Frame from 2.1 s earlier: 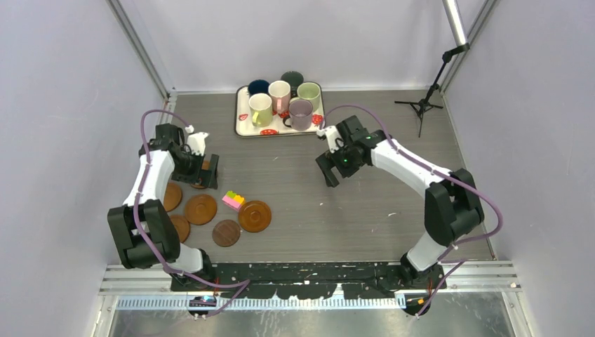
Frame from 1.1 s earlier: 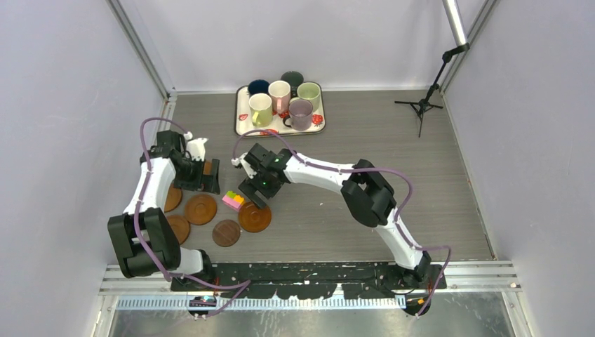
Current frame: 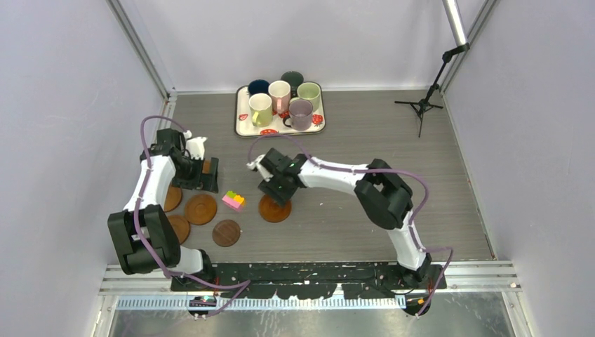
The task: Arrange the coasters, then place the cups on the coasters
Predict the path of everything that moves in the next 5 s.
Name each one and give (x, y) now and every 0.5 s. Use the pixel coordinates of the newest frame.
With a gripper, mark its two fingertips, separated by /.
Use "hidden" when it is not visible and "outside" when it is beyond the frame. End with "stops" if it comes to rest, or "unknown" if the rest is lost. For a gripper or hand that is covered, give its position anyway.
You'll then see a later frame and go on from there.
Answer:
brown wooden coaster: (274, 208) (350, 186) (376, 187) (400, 189) (404, 186) (409, 182) (413, 179) stops
brown wooden coaster: (203, 175) (203, 175) (203, 175) (203, 175) (203, 175) (203, 174) (203, 174) (222, 173) (275, 178) (314, 183) (315, 183)
robot's left gripper: (193, 188)/(217, 190) (193, 180)/(217, 182) (193, 178)/(217, 180) (189, 177)/(212, 179) (182, 177)/(205, 180) (178, 179)/(201, 182) (179, 176)/(199, 179) (200, 172)/(209, 174) (268, 166)/(274, 172) (300, 168)/(311, 179) (236, 159)/(255, 167)
robot's right gripper: (280, 202)/(289, 191) (352, 185)/(362, 179) (407, 185)/(418, 182) (416, 179)/(430, 176) (400, 182)/(417, 176) (411, 181)/(421, 177) (416, 177)/(432, 172) (409, 154)/(427, 150) (405, 155)/(423, 153) (390, 158)/(408, 153) (331, 174)/(345, 163)

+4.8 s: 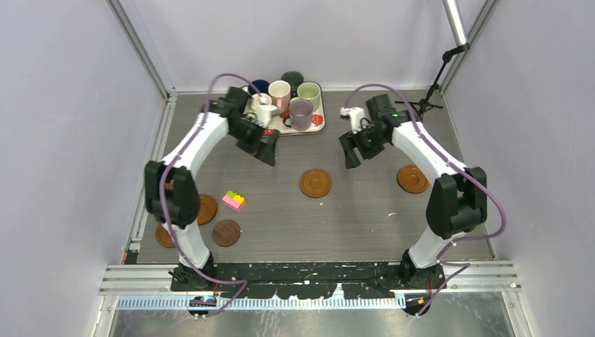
brown wooden coaster: (413, 179) (413, 179) (413, 179) (416, 179) (421, 178) (427, 178) stops
brown wooden coaster: (315, 183) (315, 183) (317, 184) (359, 184) (387, 185) (385, 184) stops
robot's left gripper: (259, 155)/(276, 164) (214, 169)/(234, 174) (206, 171)/(227, 174) (206, 174)/(227, 178) (206, 173)/(226, 177) (206, 173)/(226, 178) (204, 175)/(225, 180) (202, 177)/(222, 183) (165, 191)/(187, 193) (147, 197)/(169, 199) (150, 200)/(168, 201)
robot's right gripper: (348, 166)/(363, 157) (317, 181)/(330, 168) (321, 182)/(330, 173) (362, 182)/(370, 176) (400, 184)/(409, 180) (383, 181)/(390, 177) (386, 180)/(394, 176) (387, 172)/(402, 165) (373, 158)/(390, 151) (368, 164)/(385, 158) (368, 165)/(385, 159)

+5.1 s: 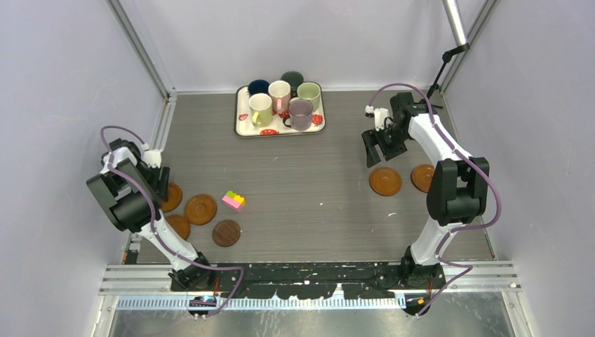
brown wooden coaster: (166, 197) (170, 194) (221, 169) (282, 183) (296, 186) (300, 187) (306, 187) (315, 188) (334, 187) (339, 186) (339, 186)
robot's left gripper: (150, 199)/(167, 200) (157, 191)/(168, 191) (210, 162)/(218, 165) (276, 170)/(283, 177) (264, 162)/(279, 174) (215, 181)/(233, 190) (211, 183)/(229, 191) (211, 183)/(229, 191) (211, 183)/(229, 191) (193, 187)/(212, 193) (182, 197)/(199, 206)
robot's right gripper: (368, 166)/(385, 159) (368, 166)/(384, 160) (371, 168)/(387, 162) (371, 166)/(388, 161) (344, 167)/(359, 159) (301, 182)/(314, 170) (298, 183)/(308, 173) (323, 183)/(331, 176) (341, 182)/(348, 176) (340, 176)/(353, 167) (335, 163)/(350, 153)

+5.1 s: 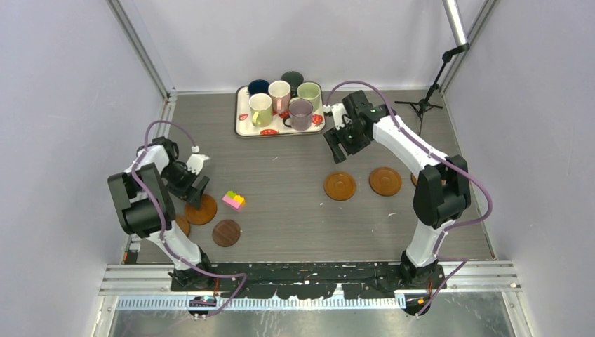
brown wooden coaster: (200, 209) (196, 204) (226, 198) (259, 193) (291, 188) stops
brown wooden coaster: (173, 231) (173, 231) (173, 231) (173, 231) (173, 231) (173, 231) (173, 231) (173, 230) (172, 226) (172, 222) (196, 191)
robot's left gripper: (184, 198)/(199, 207) (186, 197)/(195, 201) (213, 171)/(220, 176) (258, 169)/(264, 175) (284, 175)/(290, 182) (280, 171)/(291, 184) (218, 148)/(238, 161) (158, 204)/(179, 211) (159, 215)/(175, 224) (162, 214)/(170, 217) (184, 178)/(192, 181)
robot's right gripper: (337, 161)/(352, 152) (352, 158)/(368, 152) (361, 156)/(377, 153) (361, 153)/(379, 151) (360, 156)/(381, 154) (360, 155)/(381, 153) (359, 157)/(379, 155) stops

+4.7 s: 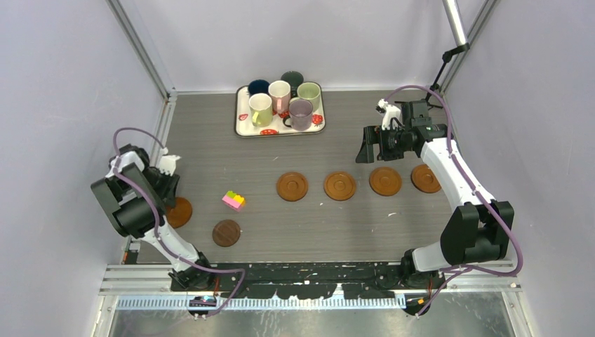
brown wooden coaster: (177, 212) (210, 177) (242, 194) (243, 192) (243, 189) stops
small dark wooden coaster: (226, 233) (226, 233) (226, 233) (226, 233) (226, 233) (226, 233) (226, 233) (218, 227) (198, 204) (194, 195) (193, 195)
pink, green and yellow toy brick: (233, 200) (233, 200) (244, 221) stops
robot's left gripper: (166, 203)/(174, 205) (201, 168)/(208, 171) (232, 184)/(238, 188) (234, 185)/(240, 188) (228, 175)/(234, 178) (210, 170)/(226, 180) (216, 216)/(228, 229) (206, 216)/(215, 224) (187, 197)/(194, 201) (185, 183)/(192, 186) (189, 184)/(195, 185)

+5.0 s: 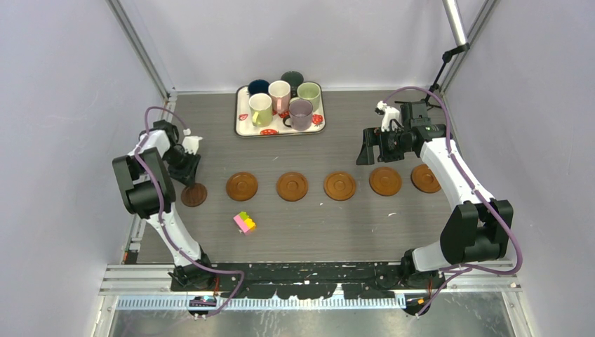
white tray with red pattern: (280, 110) (280, 110) (280, 110) (280, 110) (280, 110) (284, 114) (292, 121) stops
yellow-green mug: (260, 110) (260, 110) (260, 110) (260, 110) (260, 110) (265, 115) (273, 122) stops
pink mug: (280, 96) (280, 96) (280, 96) (280, 96) (280, 96) (285, 101) (293, 108) stops
purple mug: (299, 115) (299, 115) (299, 115) (299, 115) (299, 115) (304, 120) (313, 127) stops
light green mug: (309, 96) (309, 96) (309, 96) (309, 96) (309, 96) (314, 101) (323, 108) stops
navy blue mug: (259, 92) (259, 92) (259, 92) (259, 92) (259, 92) (264, 96) (271, 102) (274, 104) (274, 104) (274, 104) hidden
dark green mug: (292, 85) (292, 85) (292, 85) (292, 85) (292, 85) (297, 89) (305, 96) stops
robot's left gripper: (189, 184)/(195, 185) (193, 179)/(205, 182) (210, 127)/(225, 127) (230, 133)/(240, 129) (237, 127)/(242, 125) (240, 131)/(242, 130) (250, 142)/(252, 142) (244, 142)/(256, 138) (205, 106)/(230, 108) (249, 124)/(272, 135) (265, 127)/(279, 132)
robot's right gripper: (358, 162)/(377, 159) (357, 159)/(376, 157) (347, 122)/(364, 125) (332, 116)/(344, 122) (321, 115)/(326, 118) (325, 123)/(325, 123) (338, 135)/(338, 135) (339, 132)/(350, 138) (350, 115)/(369, 119) (368, 137)/(392, 135) (377, 146)/(400, 148)

